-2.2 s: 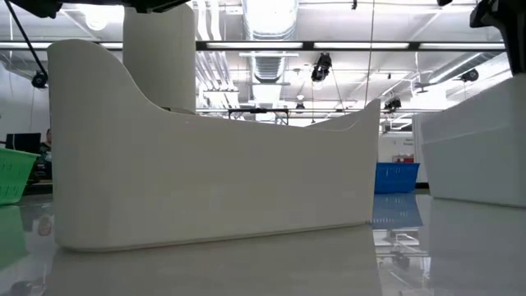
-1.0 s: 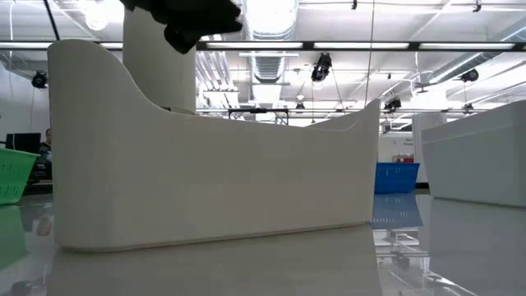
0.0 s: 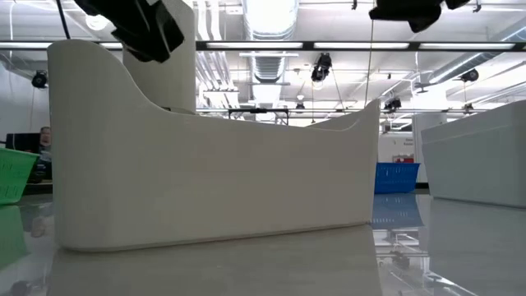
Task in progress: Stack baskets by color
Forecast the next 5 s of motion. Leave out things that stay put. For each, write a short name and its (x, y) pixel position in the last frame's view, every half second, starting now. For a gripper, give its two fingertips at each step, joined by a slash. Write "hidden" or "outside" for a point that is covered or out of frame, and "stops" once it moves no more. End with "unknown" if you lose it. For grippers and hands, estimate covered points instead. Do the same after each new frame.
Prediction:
white plastic basket with handles: (209, 163) (209, 163) (209, 163) (209, 163) (209, 163) (209, 163) (209, 163) (209, 163) (214, 162) (222, 160) (231, 159)
robot's left gripper: (165, 53)/(147, 31) (168, 80)/(142, 61) (155, 102)/(122, 85) (119, 116)/(91, 111) (89, 148)/(72, 147) (81, 171)/(63, 170) (86, 166)/(67, 166) (77, 98)/(57, 96) outside outside outside
robot's right gripper: (375, 5)/(369, 16) (379, 49)/(374, 54) (382, 67)/(377, 72) (363, 71)/(362, 74) (357, 73)/(357, 73) (230, 44)/(230, 44) outside/(156, 19) (80, 33)/(132, 65) (76, 89)/(115, 106) (147, 103)/(168, 117) (222, 132)/(225, 134)

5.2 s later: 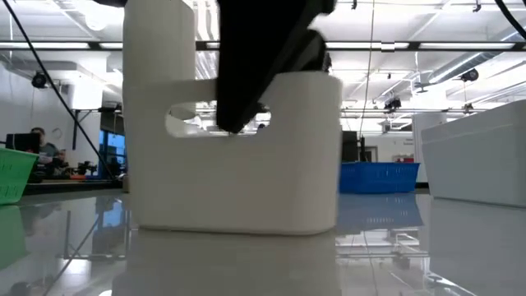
white plastic basket with handles: (234, 158) (324, 85) (370, 47) (388, 32) (405, 16) (425, 36) (481, 59) (485, 74) (487, 86) (485, 105) (484, 124)
robot's right gripper: (236, 121)/(236, 121) outside outside outside outside (474, 9)/(474, 9) outside outside outside outside outside

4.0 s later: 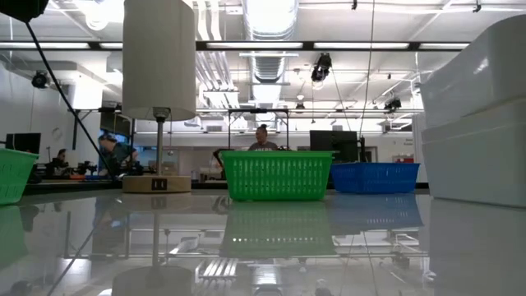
white plastic basket with handles: (487, 86) (485, 105) (484, 124) (483, 136) stops
green slotted basket: (5, 176) (5, 176) (5, 176) (5, 176) (5, 176) (5, 176) (5, 176) (5, 176) (5, 176) (2, 173) (27, 133)
robot's left gripper: outside outside outside (222, 5)/outside (190, 100)/(189, 94) (89, 113)/(88, 106) (76, 126)/(72, 119) outside outside outside outside
robot's right gripper: outside outside outside outside outside outside (317, 22)/(317, 22) (322, 20)/(322, 20) (324, 24)/(324, 24) (325, 23)/(325, 23) (359, 13)/(359, 13)

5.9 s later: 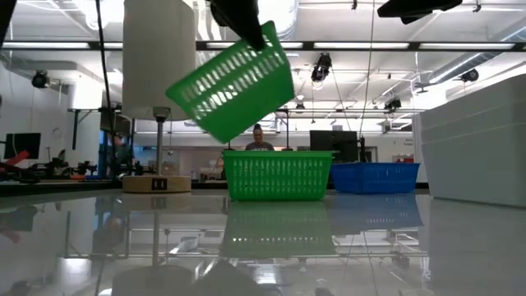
green slotted basket: (235, 86) (255, 104) (268, 122) (274, 132) (276, 134) (276, 134) (280, 132) (280, 142) (279, 160) (280, 169) (280, 169)
robot's left gripper: (262, 49)/(262, 49) (288, 76)/(288, 76) (287, 82)/(288, 81) (271, 76)/(266, 71) (277, 108)/(274, 107) (283, 115)/(282, 115) (280, 120)/(280, 120) (279, 122)/(279, 122) (279, 119)/(279, 119) (260, 52)/(256, 47) (234, 22)/(229, 21)
robot's right gripper: (379, 13)/(379, 13) (381, 17)/(381, 17) (381, 19)/(381, 19) (383, 23)/(383, 23) (384, 23)/(384, 23) (384, 23)/(384, 23) (384, 23)/(384, 23) (384, 23)/(384, 23) (384, 23)/(384, 23) (372, 41)/(372, 41) (342, 96)/(342, 96)

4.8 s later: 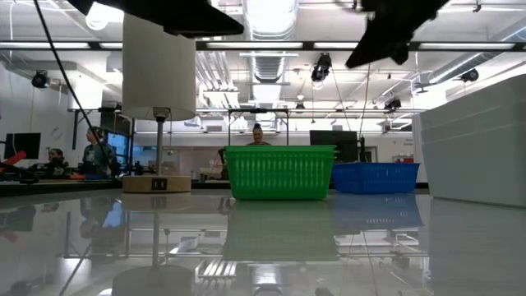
blue slotted basket: (375, 178) (375, 178) (375, 178) (374, 178) (364, 155) (331, 148) (293, 146) hidden hidden hidden hidden
robot's left gripper: (242, 27)/(238, 24) (226, 14)/(223, 14) (223, 13)/(220, 14) (222, 16)/(219, 17) (222, 17)/(219, 18) (222, 17)/(219, 18) (222, 17)/(219, 18) (221, 21)/(217, 23) (162, 26)/(157, 26) (134, 47)/(134, 47) (125, 44)/(125, 44)
robot's right gripper: (347, 66)/(347, 66) (343, 128)/(345, 129) (335, 162)/(343, 161) (338, 173)/(342, 173) (347, 163)/(347, 163) (302, 125)/(302, 125) (291, 141)/(291, 141) (289, 139)/(290, 138) (296, 102)/(295, 103) (363, 81)/(361, 82) (413, 50)/(411, 50)

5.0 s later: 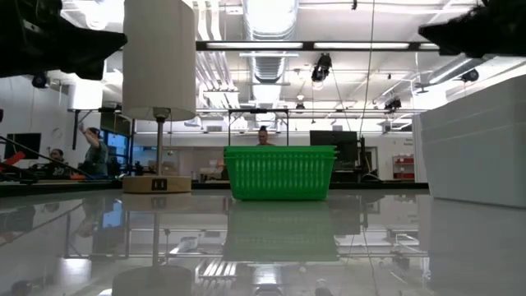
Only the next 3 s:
robot's right gripper: (413, 50)/(411, 50) (427, 56)/(423, 56) (440, 74)/(435, 76) stops

